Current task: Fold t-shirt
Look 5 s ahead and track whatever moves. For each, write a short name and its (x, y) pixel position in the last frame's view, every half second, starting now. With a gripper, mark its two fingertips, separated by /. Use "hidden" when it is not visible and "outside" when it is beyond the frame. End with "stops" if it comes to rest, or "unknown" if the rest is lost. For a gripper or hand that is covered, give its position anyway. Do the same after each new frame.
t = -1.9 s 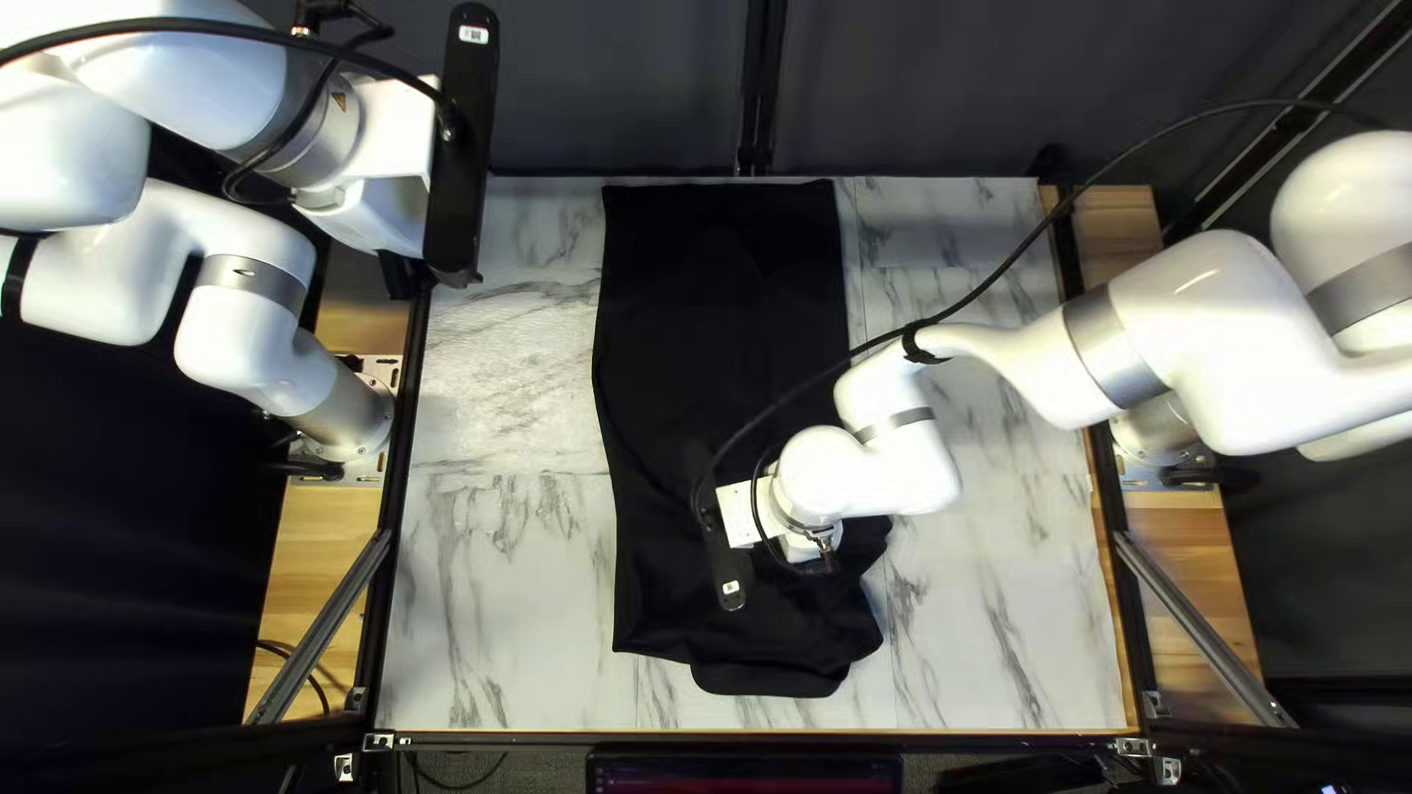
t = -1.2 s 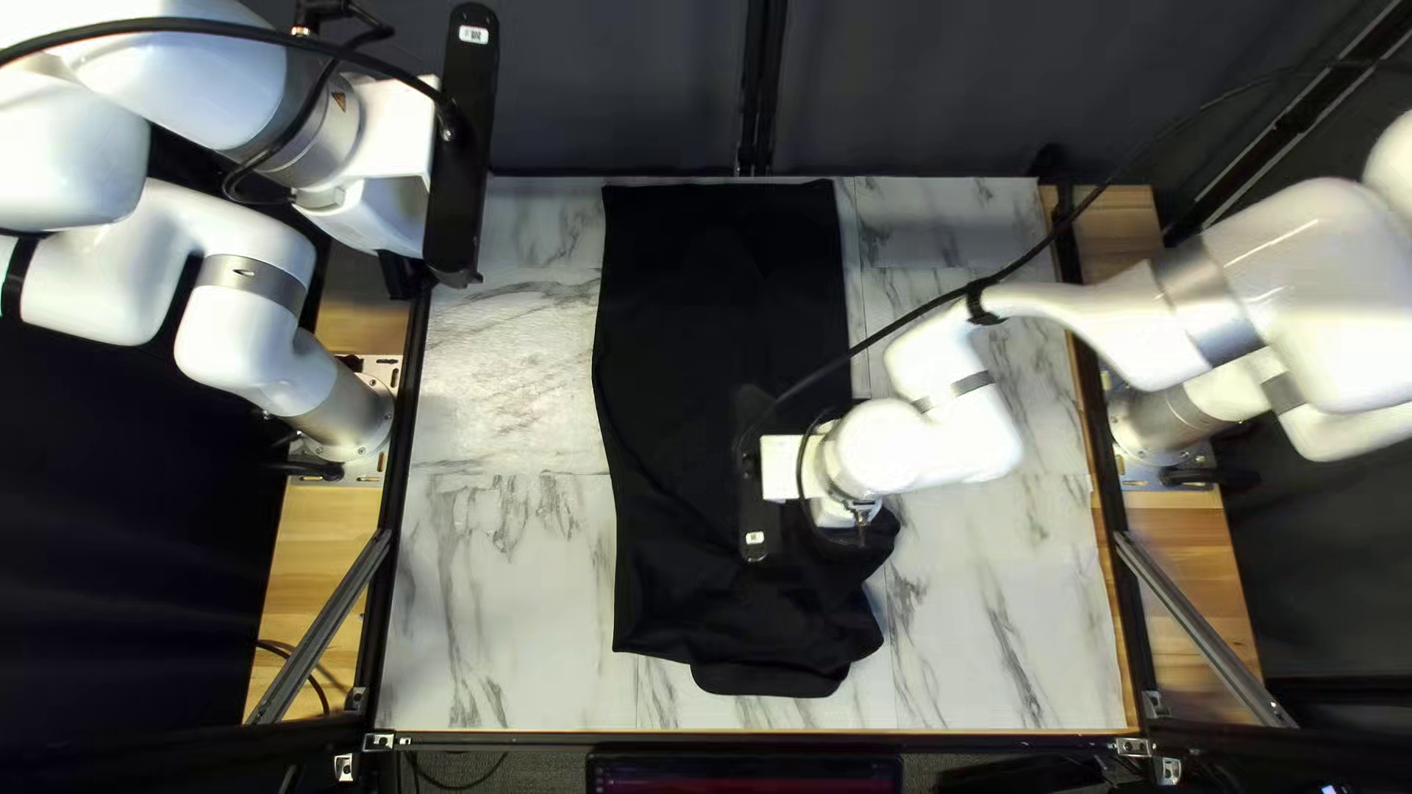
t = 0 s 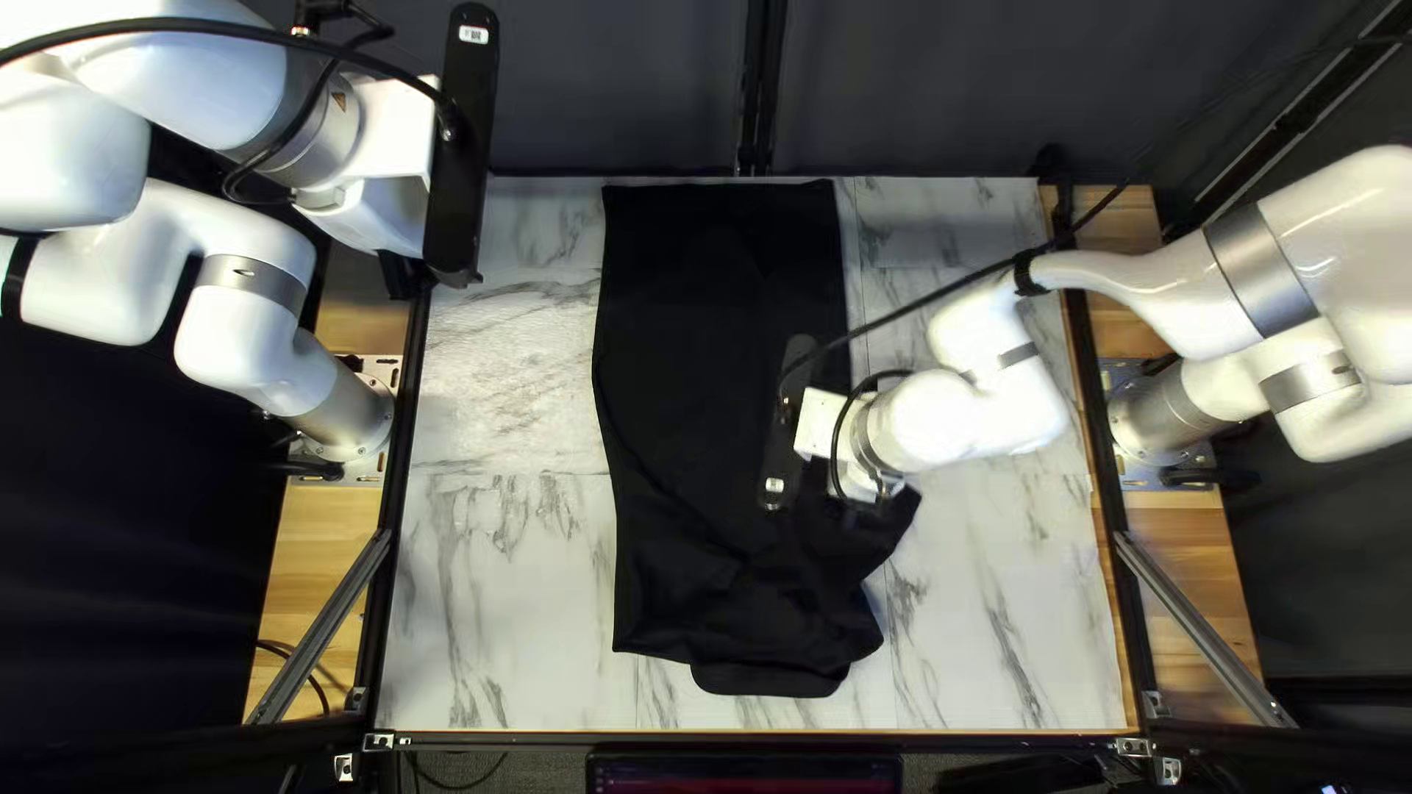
right gripper: (860, 496)/(865, 483) (861, 533)/(858, 502) (862, 569)/(850, 521) (863, 605)/(843, 540) (832, 604)/(814, 538) (824, 618)/(799, 554) (841, 633)/(816, 571) (864, 609)/(856, 581) (850, 622)/(848, 614) (858, 629)/(855, 620) (863, 633)/(860, 624)

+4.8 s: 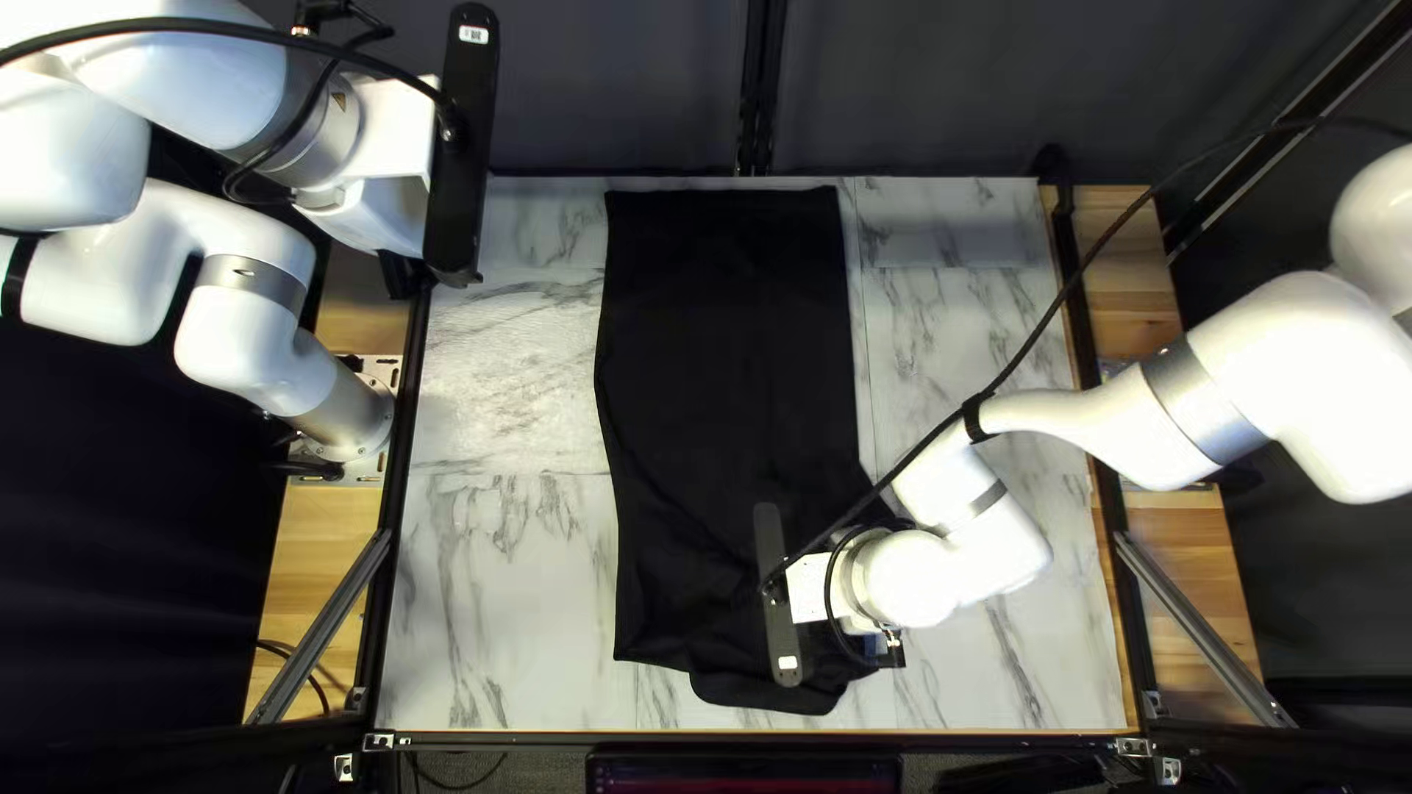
right gripper: (863, 633)/(860, 624) (863, 633)/(860, 624) (865, 609)/(848, 561) (857, 590)/(842, 551) (845, 579)/(838, 562) (832, 580)/(827, 566) (819, 582)/(815, 570) (823, 567)/(814, 540) (833, 546)/(816, 498) (838, 523)/(818, 459) (826, 500)/(817, 432)

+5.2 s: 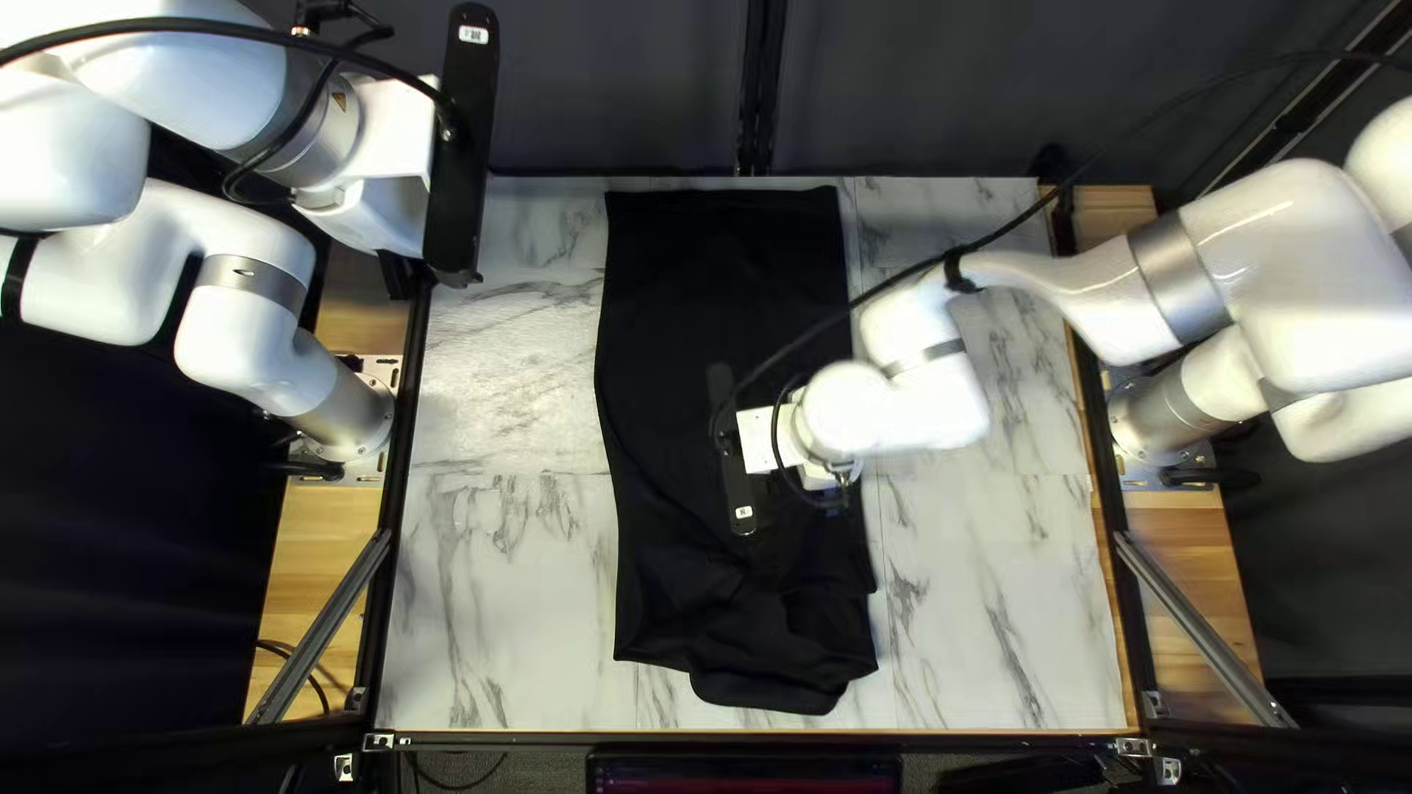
right gripper: (827, 505)/(819, 437) (826, 502)/(817, 437) (817, 504)/(806, 440) (811, 511)/(800, 448) (802, 523)/(789, 462) (798, 524)/(787, 467) (811, 509)/(802, 461) (815, 503)/(806, 457) (806, 505)/(799, 461) stops

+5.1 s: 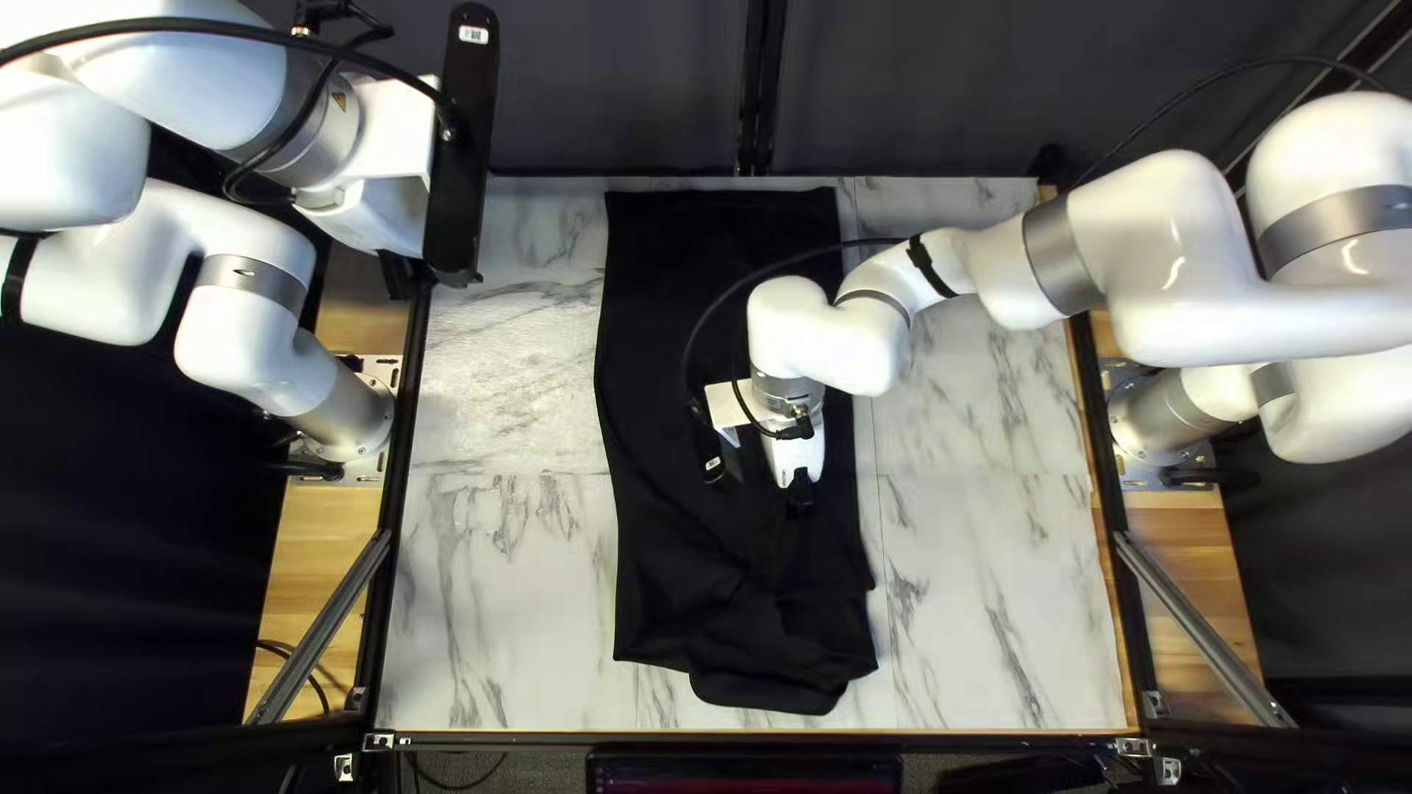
right gripper: (801, 507)/(794, 470) (799, 518)/(794, 487) (799, 514)/(797, 505) (796, 506)/(793, 497) (793, 505)/(789, 483) (799, 543)/(789, 485) (801, 606)/(788, 541) (814, 644)/(797, 578) (822, 633)/(805, 567) (807, 605)/(794, 539) (791, 578)/(784, 512)

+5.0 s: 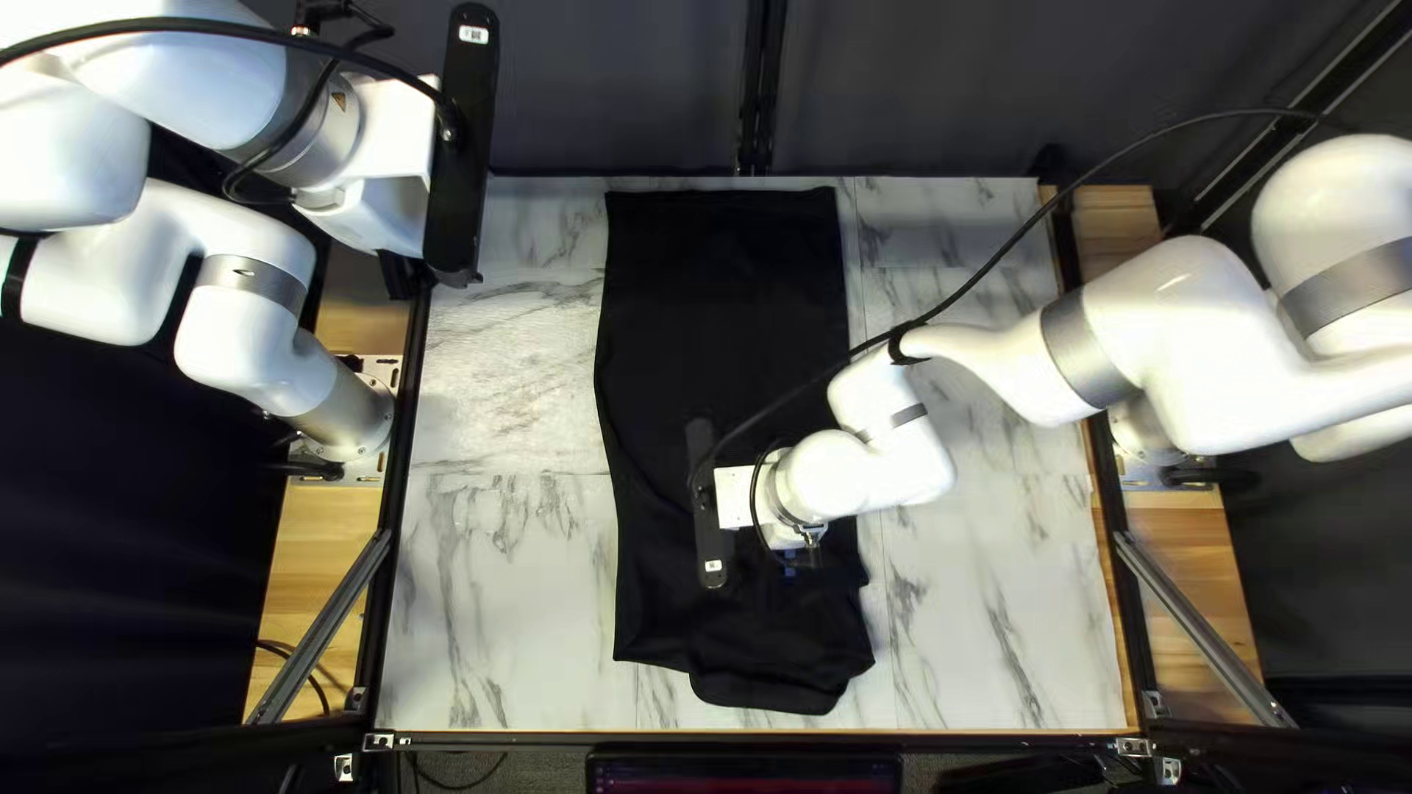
left gripper: (402, 296)/(472, 280) (402, 296)/(472, 280) (402, 296)/(472, 280) (402, 296)/(472, 280) (402, 296)/(472, 280) (436, 320)/(503, 305) (491, 362)/(552, 347) (589, 476)/(634, 434) (663, 566)/(697, 505) (685, 598)/(713, 534) (697, 607)/(720, 555)
right gripper: (790, 576)/(783, 510) (893, 532)/(878, 454) (997, 488)/(973, 399) (1058, 461)/(1030, 367) (1067, 458)/(1039, 363) stops

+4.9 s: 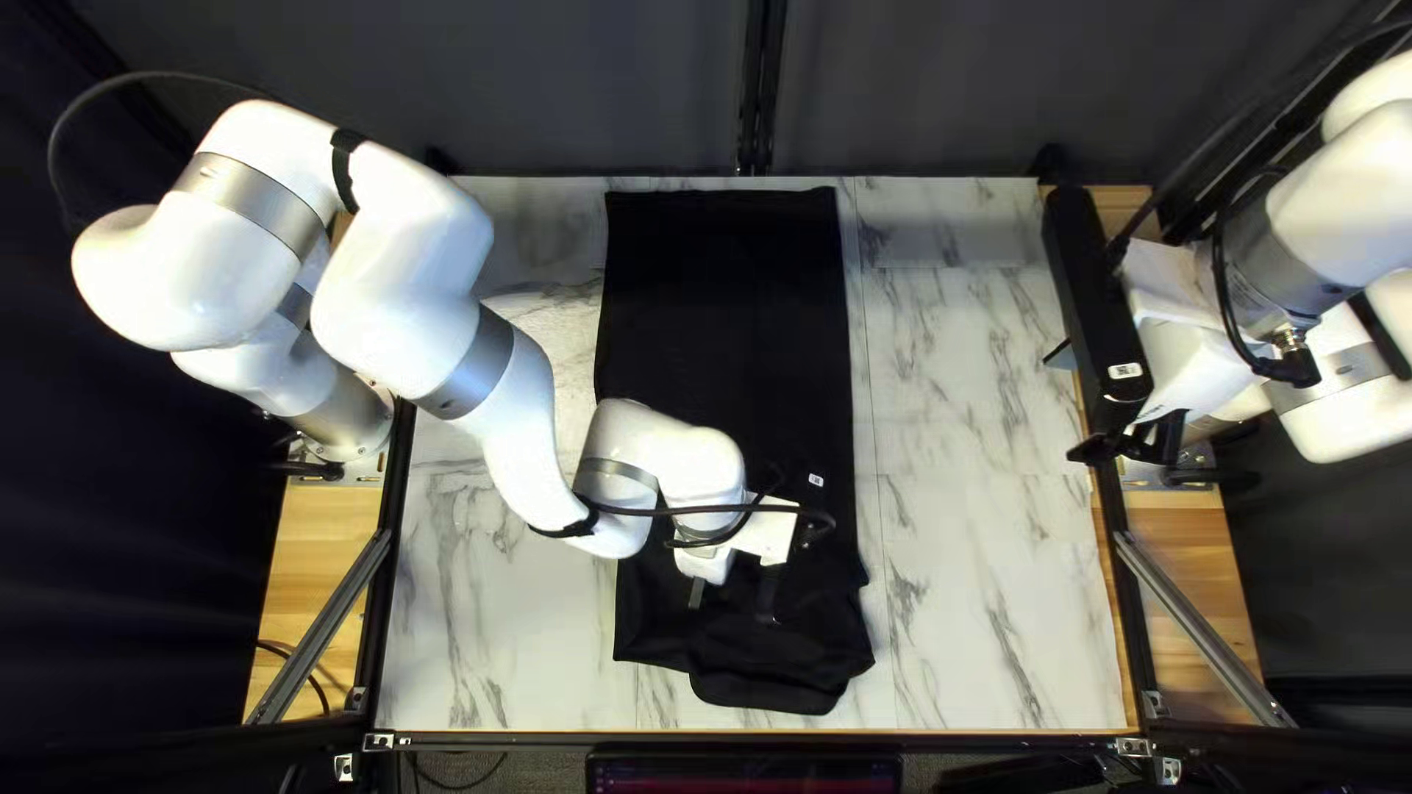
left gripper: (693, 611)/(721, 547) (707, 595)/(716, 577) (682, 579)/(687, 566) (656, 563)/(659, 554) (683, 581)/(692, 531) (691, 583)/(695, 514) (702, 585)/(687, 520) (694, 566)/(680, 533) (657, 540)/(653, 532) (571, 549)/(566, 540) (615, 609)/(580, 554)

